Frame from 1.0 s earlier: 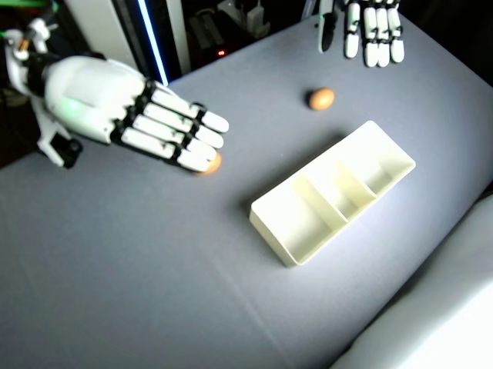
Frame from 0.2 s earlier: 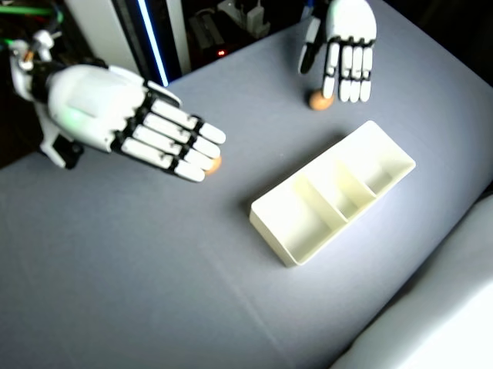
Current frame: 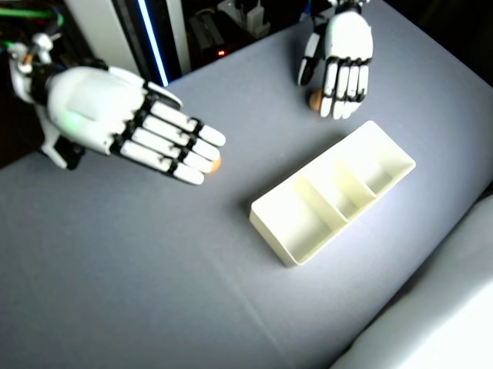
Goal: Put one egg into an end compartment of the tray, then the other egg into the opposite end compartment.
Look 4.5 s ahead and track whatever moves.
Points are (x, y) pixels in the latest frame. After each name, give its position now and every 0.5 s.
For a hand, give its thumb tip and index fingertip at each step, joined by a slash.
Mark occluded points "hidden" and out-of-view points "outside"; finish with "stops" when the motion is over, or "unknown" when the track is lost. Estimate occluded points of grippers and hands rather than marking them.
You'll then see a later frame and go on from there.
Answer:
brown egg: (321, 98) (330, 89) (359, 97) (377, 144) (373, 175) (371, 182) stops
brown egg: (207, 162) (207, 162) (207, 162) (207, 162) (207, 162) (207, 160) (208, 153) (229, 157) (271, 183) (313, 209)
left hand: (180, 107)/(222, 141) (179, 104)/(220, 140) (179, 104)/(220, 139) (177, 109)/(219, 143) (178, 118)/(221, 149) (185, 137)/(225, 164) (197, 147)/(231, 163) (219, 148)/(255, 162) (254, 165)/(305, 188) (289, 183)/(354, 213)
right hand: (302, 83)/(324, 114) (319, 88)/(330, 106) (347, 99)/(362, 116) (351, 131)/(384, 156) (339, 113)/(384, 145) (342, 68)/(377, 90) (342, 51)/(377, 71) (343, 51)/(377, 71) (338, 54)/(371, 75) (334, 56)/(366, 80)

